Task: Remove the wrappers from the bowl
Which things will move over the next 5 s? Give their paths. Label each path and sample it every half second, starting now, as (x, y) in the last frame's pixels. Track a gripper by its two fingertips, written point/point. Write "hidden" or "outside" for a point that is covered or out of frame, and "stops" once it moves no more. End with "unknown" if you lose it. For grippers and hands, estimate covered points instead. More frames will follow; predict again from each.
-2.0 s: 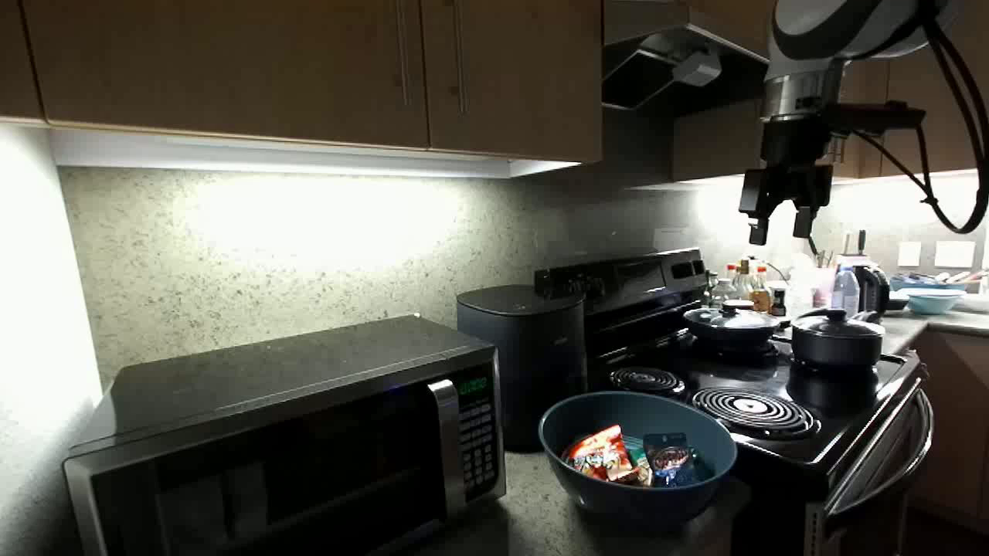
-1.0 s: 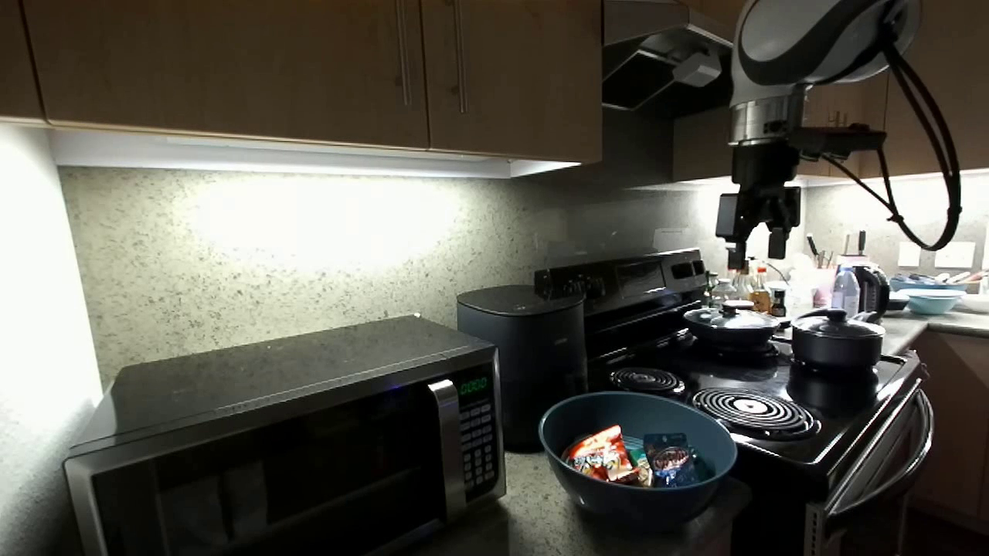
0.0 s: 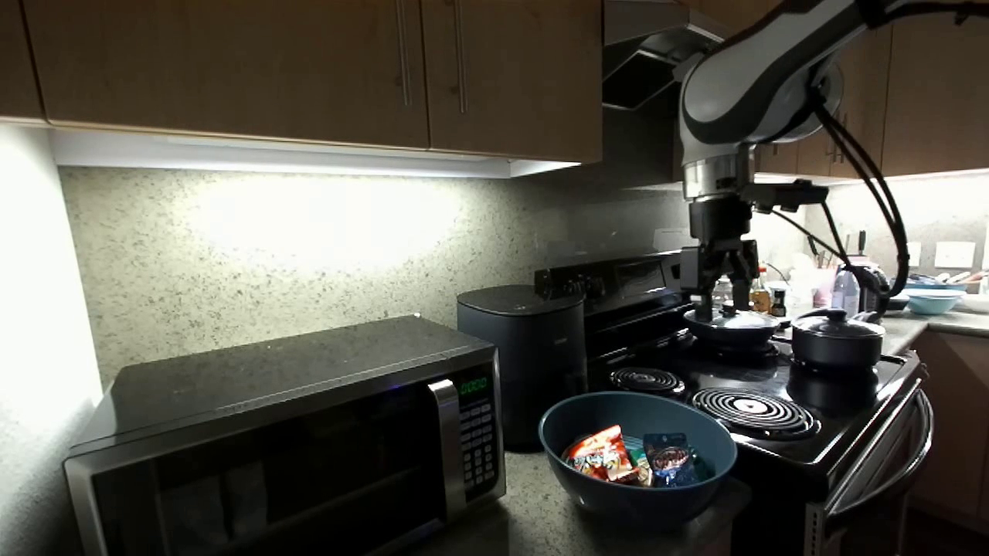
gripper: (742, 311)/(707, 321) (710, 378)/(676, 393) (704, 381)/(671, 397) (679, 407)/(649, 429) (678, 419)/(654, 446) (673, 430)/(661, 445) (681, 428)/(681, 429) (687, 414)/(676, 426) (692, 423)/(669, 449) (696, 419)/(674, 448) (687, 430)/(674, 451)

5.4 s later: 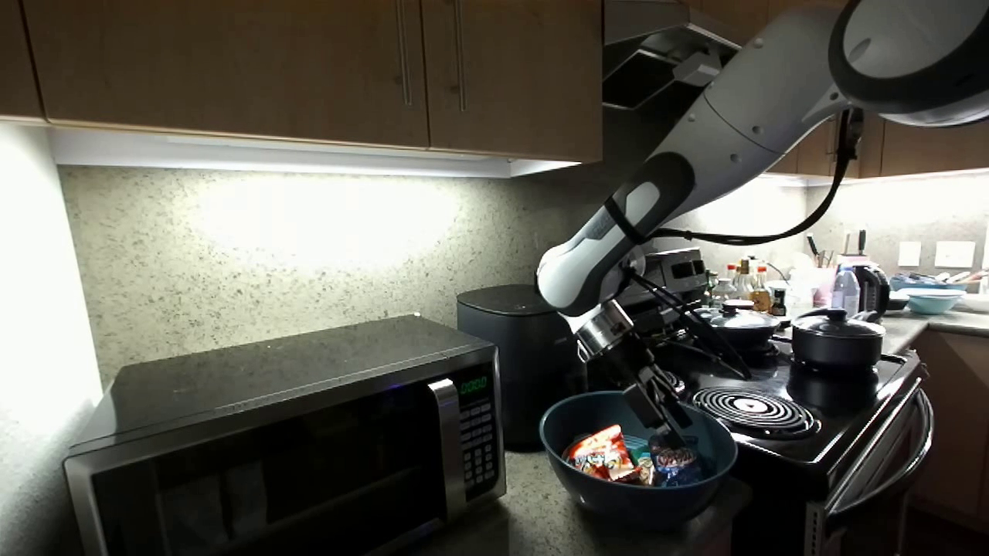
blue snack wrapper: (675, 463) (675, 467) (665, 476) (658, 472) (646, 460) (659, 461) (674, 468) stops
gripper: (690, 427)/(681, 447) (688, 436)/(680, 458) (694, 465)/(688, 484) (690, 468)/(688, 475) (678, 455)/(677, 456) (652, 412)/(651, 413) (642, 399)/(641, 400) (651, 407)/(641, 414) (667, 428)/(648, 443) (674, 435)/(658, 450) (688, 433)/(683, 442)

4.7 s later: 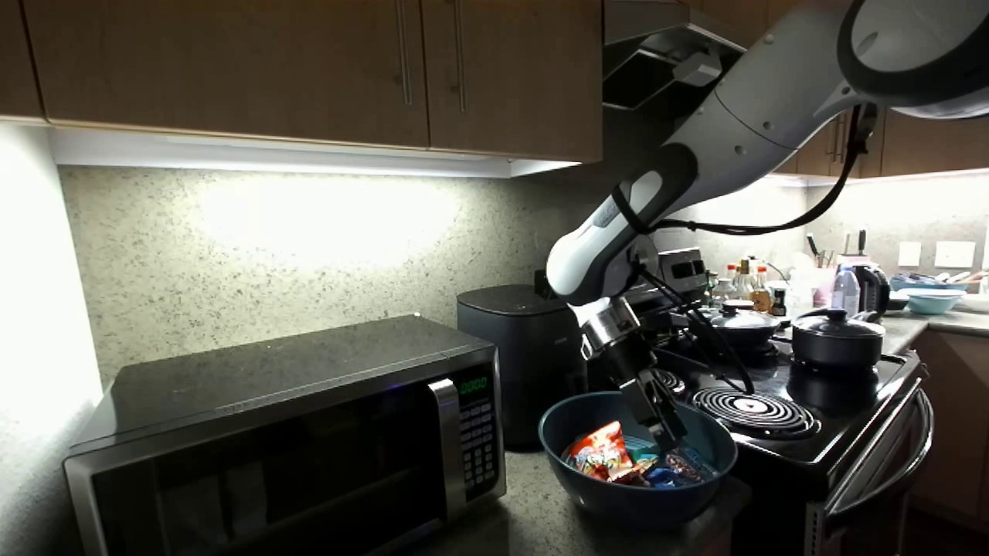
blue snack wrapper: (674, 468) (674, 468) (672, 469) (670, 472) (669, 473) (668, 470) (652, 461) (620, 451) (571, 448) (543, 490) (536, 551)
gripper: (683, 437)/(670, 450) (682, 428)/(677, 437) (685, 441)/(682, 453) (686, 456)/(686, 465) (690, 457)/(689, 459) (686, 454)/(685, 454) (652, 418)/(650, 418) (628, 415)/(627, 414) (572, 405)/(571, 405) (540, 405)/(539, 405) (554, 426)/(549, 429)

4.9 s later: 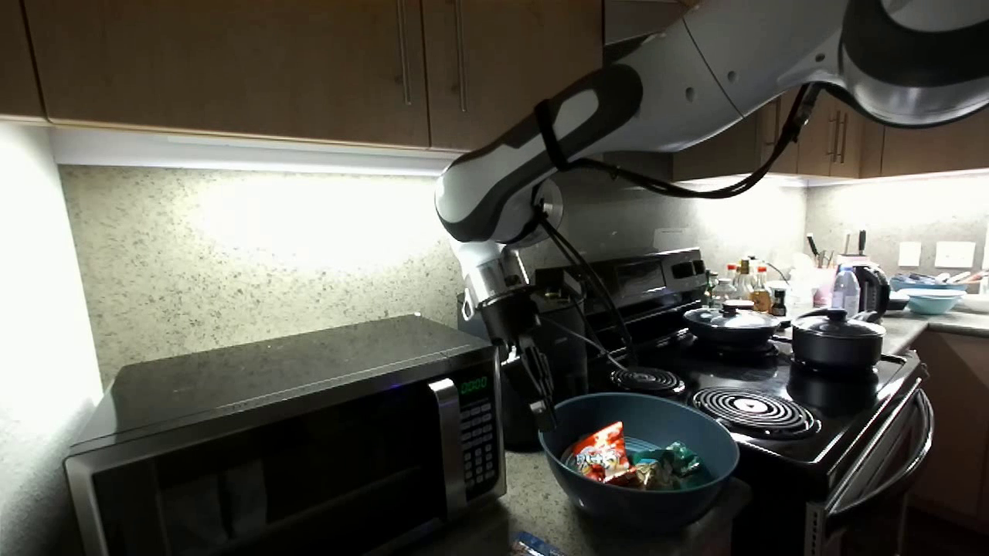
red snack wrapper: (598, 454) (598, 454) (598, 454) (598, 454) (598, 456) (600, 457) (601, 457) (599, 457) (596, 459) (586, 450) (561, 419)
gripper: (553, 426)/(550, 429) (558, 415)/(541, 424) (623, 416)/(589, 425) (629, 417)/(595, 426) (617, 432)/(575, 438) (629, 438)/(581, 441) (658, 448)/(603, 451) (640, 456)/(600, 459) (619, 458)/(601, 459) (603, 446)/(600, 446) (571, 393)/(568, 393)

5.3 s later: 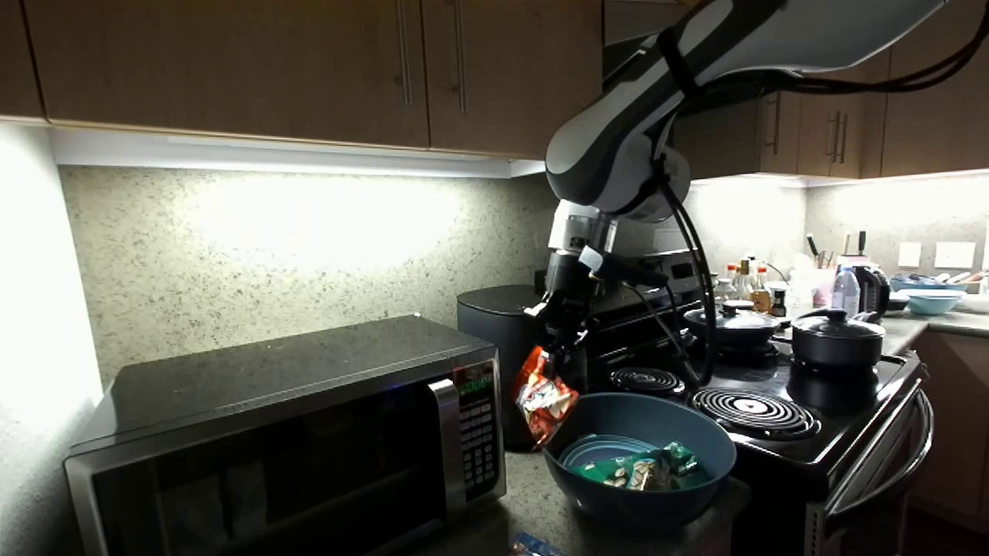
red snack wrapper: (544, 398) (563, 532) (569, 539) stops
green snack wrapper: (643, 468) (643, 468) (643, 468) (643, 468) (643, 468) (643, 468) (643, 469) (639, 470) (622, 466) (588, 445) (547, 420)
gripper: (553, 378)/(549, 378) (550, 429)/(546, 429) (557, 464)/(545, 467) (589, 444)/(554, 449) (661, 448)/(608, 446) (690, 465)/(632, 458) (682, 464)/(625, 454) (660, 471)/(625, 465) (635, 463)/(626, 461) (596, 435)/(589, 433) (558, 393)/(550, 391)

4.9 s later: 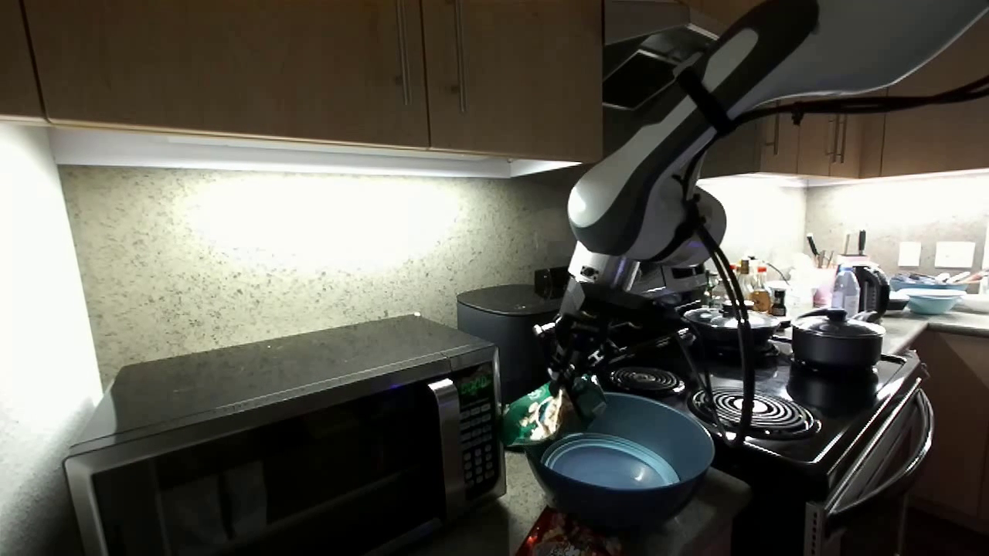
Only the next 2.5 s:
green snack wrapper: (550, 414) (524, 456) (516, 505) (513, 539) (517, 545) (519, 548)
gripper: (563, 396)/(555, 395) (539, 426)/(531, 425) (523, 502)/(514, 504) (511, 520)/(490, 524) (520, 485)/(472, 491) (558, 427)/(503, 428)

